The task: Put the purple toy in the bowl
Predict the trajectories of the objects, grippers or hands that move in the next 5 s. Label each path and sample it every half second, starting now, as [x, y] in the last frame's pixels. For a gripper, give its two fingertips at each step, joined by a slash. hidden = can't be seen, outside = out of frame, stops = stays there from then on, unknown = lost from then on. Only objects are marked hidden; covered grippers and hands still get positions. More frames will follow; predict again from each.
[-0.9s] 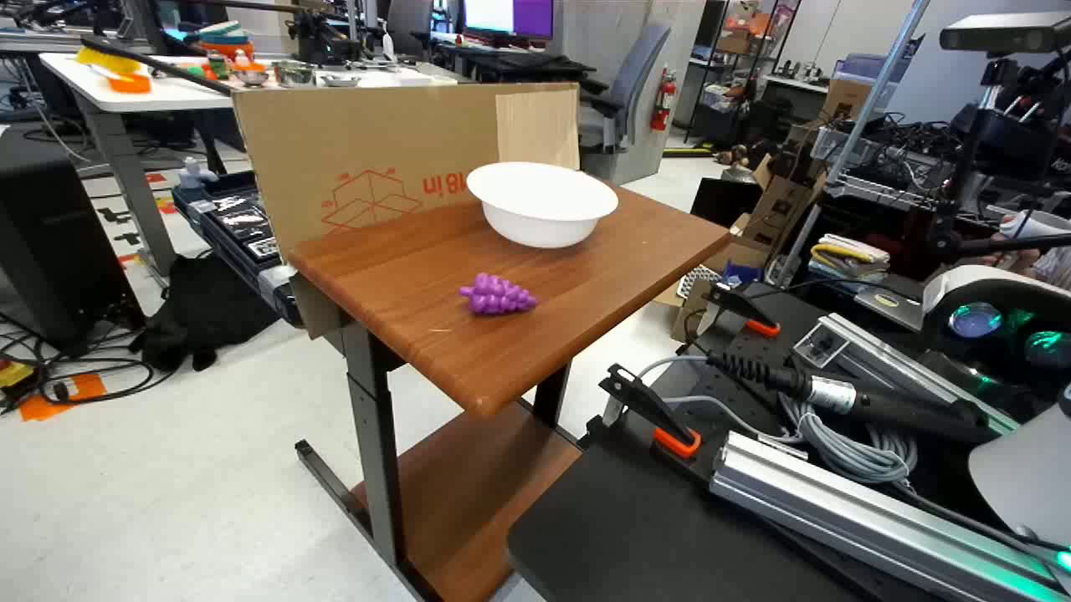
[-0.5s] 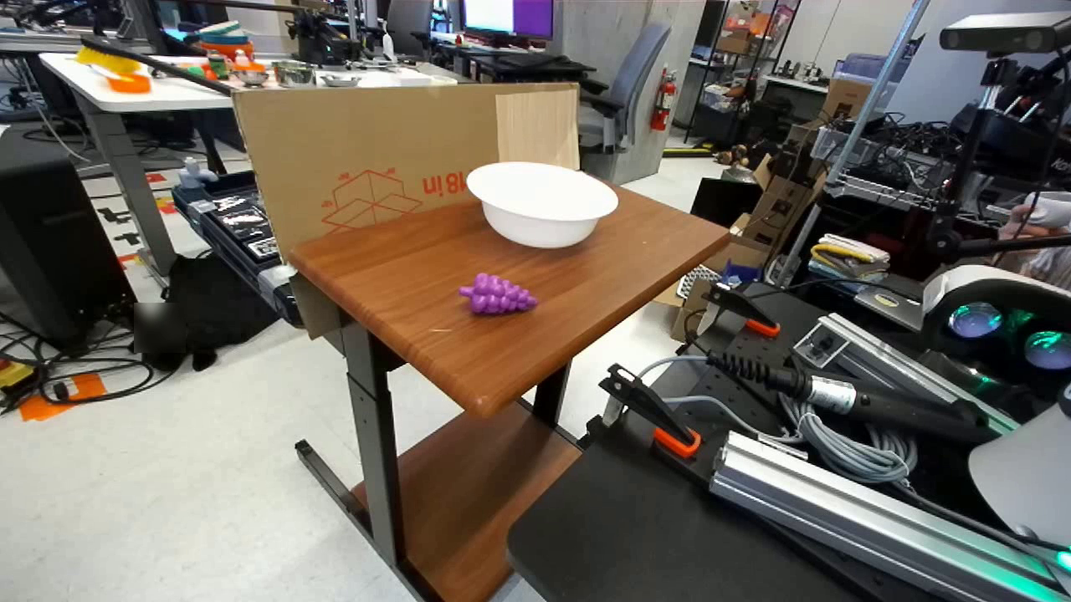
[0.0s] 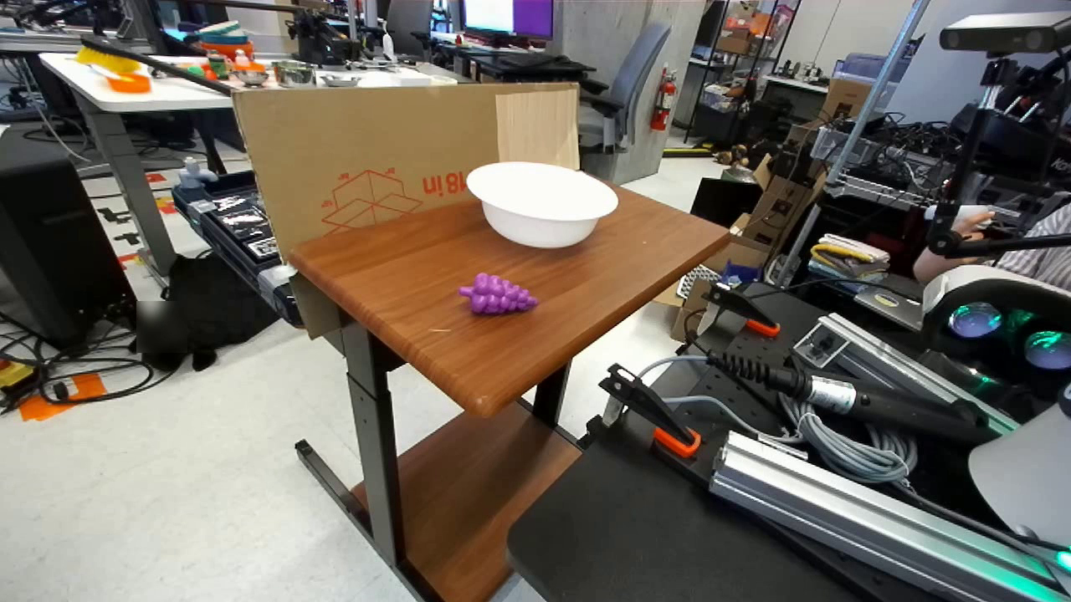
gripper: outside outside [748, 20]/[826, 19] [743, 26]/[821, 26] [643, 71]/[681, 89] [605, 133]/[620, 152] [614, 87]/[649, 99] [546, 135]/[567, 152] [496, 219]/[505, 240] [490, 249]/[496, 271] [508, 275]/[512, 301]

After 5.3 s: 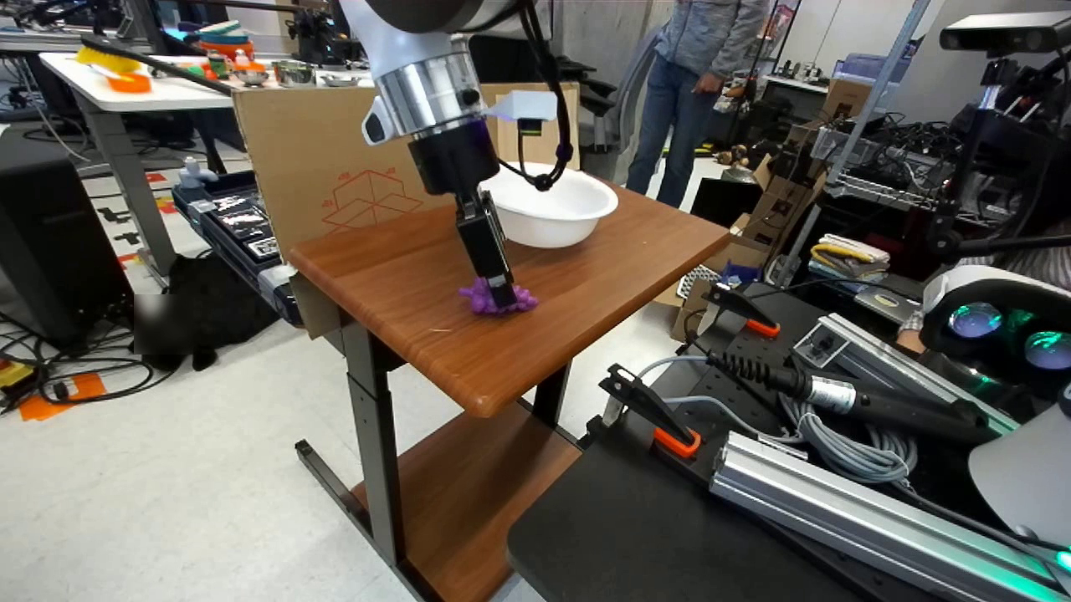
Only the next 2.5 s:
purple toy grapes: [497, 296] [478, 260] [524, 162] [561, 101] [543, 150] [529, 192]
gripper: [507, 281]/[509, 301] [491, 262]/[492, 275] [524, 126]/[523, 133] [581, 91]/[574, 94] [554, 148]/[543, 153] [541, 137]/[520, 143]

